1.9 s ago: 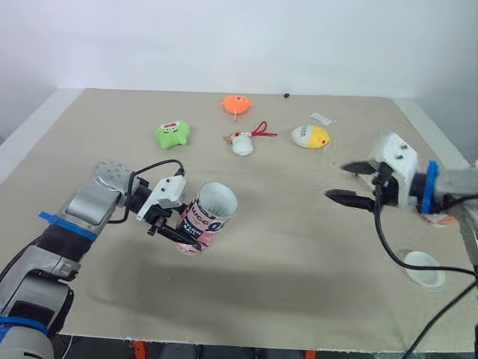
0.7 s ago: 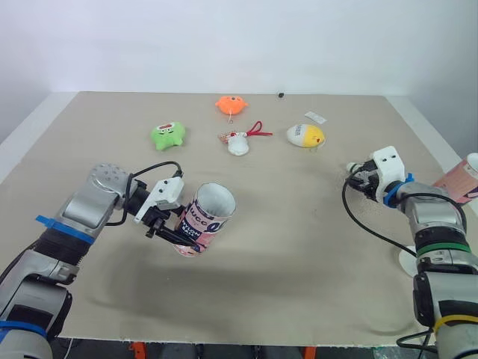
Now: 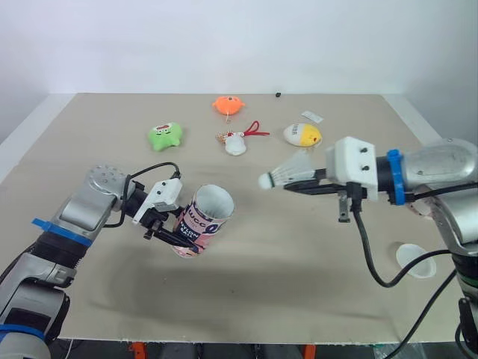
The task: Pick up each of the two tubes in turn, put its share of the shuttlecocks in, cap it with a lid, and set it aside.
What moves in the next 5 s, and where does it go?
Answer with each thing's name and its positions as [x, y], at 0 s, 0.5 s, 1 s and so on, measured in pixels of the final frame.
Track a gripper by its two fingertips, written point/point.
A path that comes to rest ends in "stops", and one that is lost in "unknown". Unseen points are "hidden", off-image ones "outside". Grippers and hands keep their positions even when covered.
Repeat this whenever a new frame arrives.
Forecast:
pink tube with dark lettering: [203, 221] [206, 219] [205, 219] [205, 219] [206, 219] [207, 218] [208, 217] [212, 217] [215, 218] [246, 210] [270, 224]
white shuttlecock: [288, 173] [235, 188] [211, 207] hidden hidden hidden [215, 205] [217, 204] [220, 204] [246, 197] [274, 217]
left gripper: [197, 248]/[202, 220] [199, 247]/[204, 218] [199, 247]/[203, 218] [200, 247]/[204, 218] [201, 246]/[205, 218] [202, 246]/[206, 218] [204, 244]/[208, 216] [210, 244]/[213, 216] [213, 246]/[217, 218] [258, 239]/[250, 211] [265, 254]/[264, 219]
right gripper: [284, 187]/[288, 179] [236, 201]/[238, 193] [237, 215]/[222, 185] [226, 214]/[215, 193] [215, 213]/[209, 201] [205, 212]/[202, 209] [206, 196]/[203, 192] [240, 174]/[237, 169] [255, 175]/[253, 169] [270, 171]/[268, 165] [282, 173]/[281, 167]

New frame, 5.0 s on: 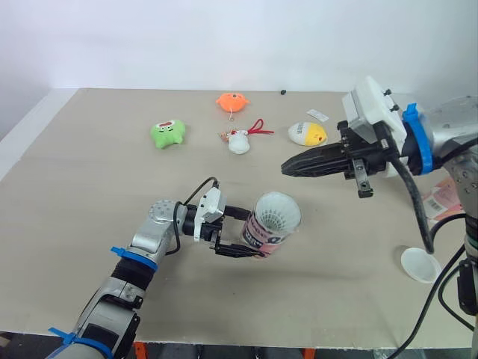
pink tube with dark lettering: [270, 224] [267, 224] [265, 223] [266, 221] [266, 217] [265, 214] [265, 214] [264, 215] [262, 216] stops
white shuttlecock: [274, 217] [269, 215] [267, 214] [267, 212] [267, 208] [267, 205] [267, 205] [265, 206] [263, 208] stops
right gripper: [282, 173]/[281, 167] [289, 177]/[288, 171] [325, 185]/[324, 180] [376, 197]/[376, 194] [385, 209]/[386, 205] [387, 212]/[388, 208] [414, 241]/[416, 237] [420, 249]/[424, 241] [418, 250]/[426, 236] [416, 252]/[426, 235] [414, 253]/[417, 248]

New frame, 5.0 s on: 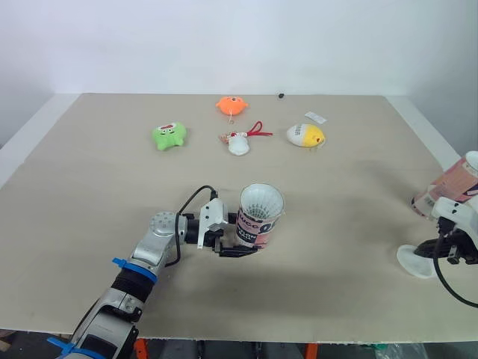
pink tube with dark lettering: [258, 217] [258, 219] [262, 224] [265, 227] [265, 227] [264, 227] [264, 227] [263, 227] [262, 225] stops
white shuttlecock: [261, 208] [260, 209] [264, 213] [267, 217] hidden hidden hidden hidden hidden hidden hidden
round white plastic lid: [417, 261] [385, 233] [328, 207] [286, 202] [273, 207] [267, 211] [269, 210] [268, 209] [265, 208] stops
left gripper: [259, 250]/[257, 219] [259, 252]/[256, 221] [261, 258]/[262, 228] [263, 262]/[265, 232] [263, 261]/[265, 232] [262, 261]/[264, 231] [262, 260]/[264, 231] [261, 260]/[263, 231] [260, 260]/[262, 230] stops
right gripper: [414, 253]/[417, 248] [382, 222]/[385, 217] [320, 192]/[320, 187] [272, 189]/[269, 183] [258, 197]/[254, 192] [250, 202]/[247, 197] [258, 206]/[242, 187] [264, 203]/[244, 172] [279, 200]/[266, 172] [277, 204]/[274, 193] [258, 209]/[255, 204]

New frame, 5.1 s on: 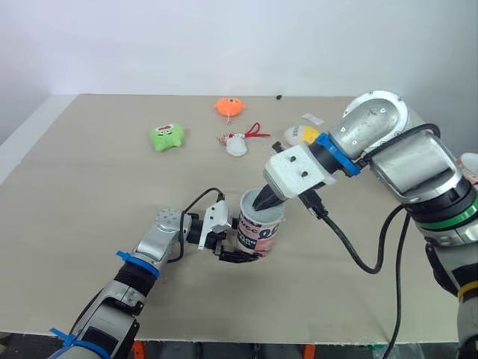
pink tube with dark lettering: [260, 223] [263, 223] [264, 218] [263, 218] [254, 219] [242, 220] [238, 216] [327, 166] [379, 174] [390, 178] [387, 175]
round white plastic lid: [263, 206] [266, 204] [268, 200] [266, 200] [256, 201] [243, 202] [239, 191] [343, 138] [398, 150] [412, 154] [407, 151]
left gripper: [259, 258]/[261, 227] [262, 257]/[263, 227] [259, 255]/[259, 222] [217, 248]/[214, 216] [192, 240]/[191, 205] [182, 248]/[185, 209] [191, 237]/[191, 198] [252, 198]/[244, 162] [272, 187]/[259, 159] [269, 188]/[255, 162] [262, 190]/[249, 166]
right gripper: [255, 210]/[252, 206] [279, 175]/[277, 168] [309, 222]/[310, 209] [297, 248]/[302, 220] [260, 257]/[264, 226] [238, 254]/[243, 224] [233, 246]/[239, 222] [305, 194]/[320, 182] [349, 193]/[376, 183] [354, 198]/[382, 187] [360, 213]/[397, 197]

